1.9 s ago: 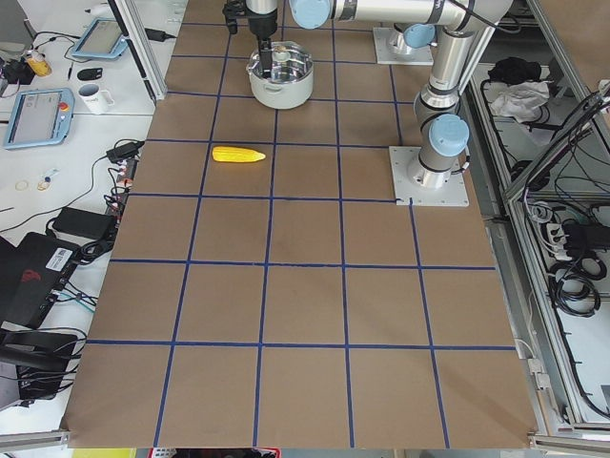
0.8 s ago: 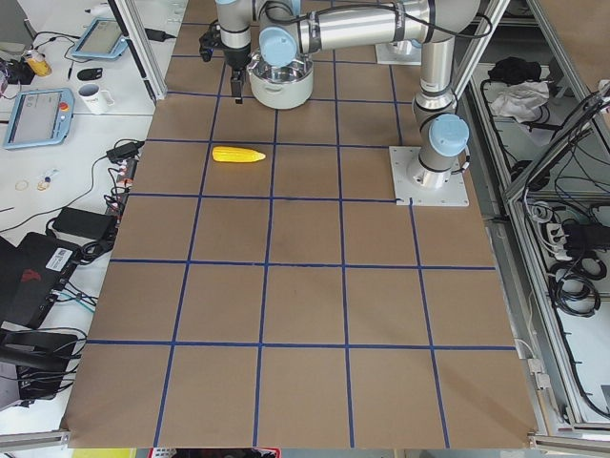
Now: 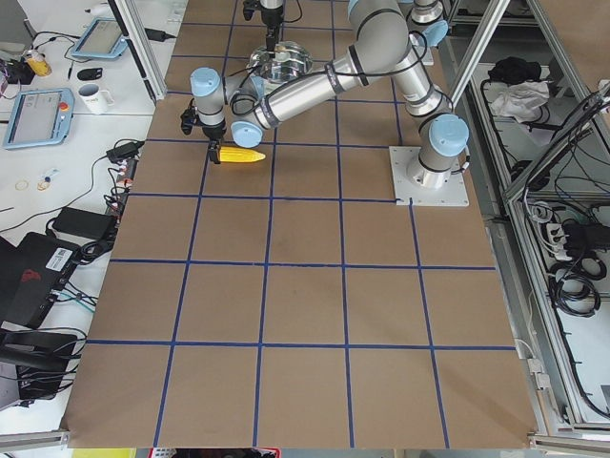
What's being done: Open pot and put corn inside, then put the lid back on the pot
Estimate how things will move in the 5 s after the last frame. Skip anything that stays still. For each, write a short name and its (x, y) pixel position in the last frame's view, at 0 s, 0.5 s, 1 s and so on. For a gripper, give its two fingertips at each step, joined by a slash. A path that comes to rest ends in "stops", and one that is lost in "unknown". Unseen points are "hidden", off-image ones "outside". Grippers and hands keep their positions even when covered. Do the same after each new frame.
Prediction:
yellow corn cob: (238, 155) (238, 155) (241, 153) (245, 146) (255, 118) (267, 79) (277, 48) (278, 53) (280, 61) (280, 69) (280, 71)
glass pot lid: (280, 62) (280, 62) (280, 60) (279, 46) (277, 24) hidden hidden hidden hidden hidden hidden
robot's left gripper: (218, 164)/(221, 144) (225, 165)/(227, 147) (227, 160)/(228, 150) (231, 153)/(232, 146) (249, 113)/(249, 105) (259, 66)/(259, 59) (265, 55)/(265, 48) (266, 62)/(266, 55) (269, 63)/(268, 56) (271, 67)/(270, 57) (270, 57)/(269, 39)
robot's right gripper: (273, 58)/(276, 44) (275, 59)/(278, 46) (277, 59)/(279, 51) (274, 43)/(275, 36) outside outside outside outside stops

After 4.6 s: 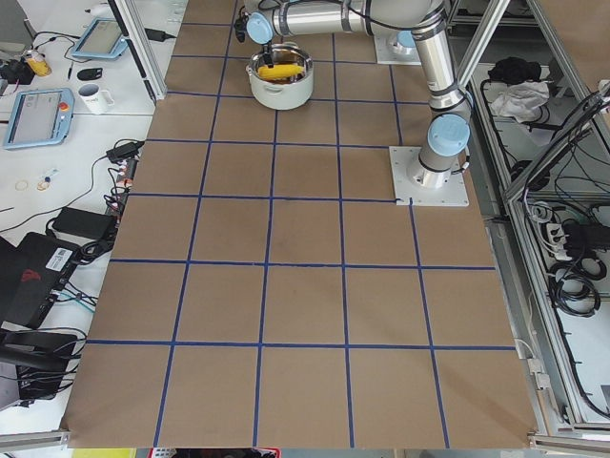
glass pot lid: hidden hidden hidden (283, 15) (283, 36) (282, 57) (281, 59) stops
robot's left gripper: (271, 66)/(270, 56) (270, 54)/(269, 35) (261, 48)/(260, 27) (249, 53)/(247, 31) (272, 65)/(268, 44) (277, 66)/(273, 46) (277, 68)/(276, 48) stops
robot's right gripper: outside outside outside (276, 12)/(277, 4) (275, 48)/(277, 40) (278, 54)/(280, 46) stops

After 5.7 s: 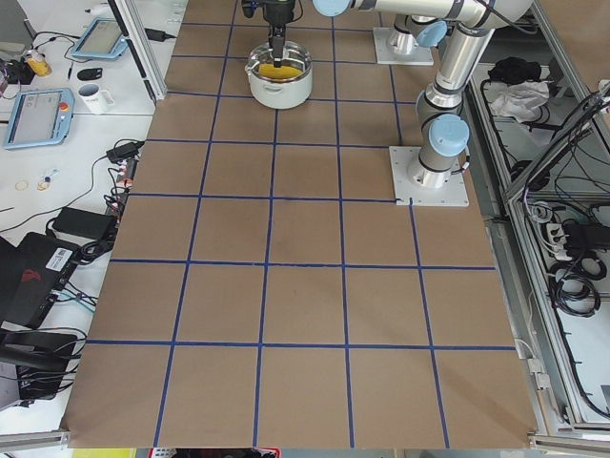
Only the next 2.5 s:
robot's right gripper: (275, 56)/(277, 49) (276, 56)/(277, 49) (276, 57)/(277, 49) (276, 48)/(279, 34) (287, 11)/outside outside

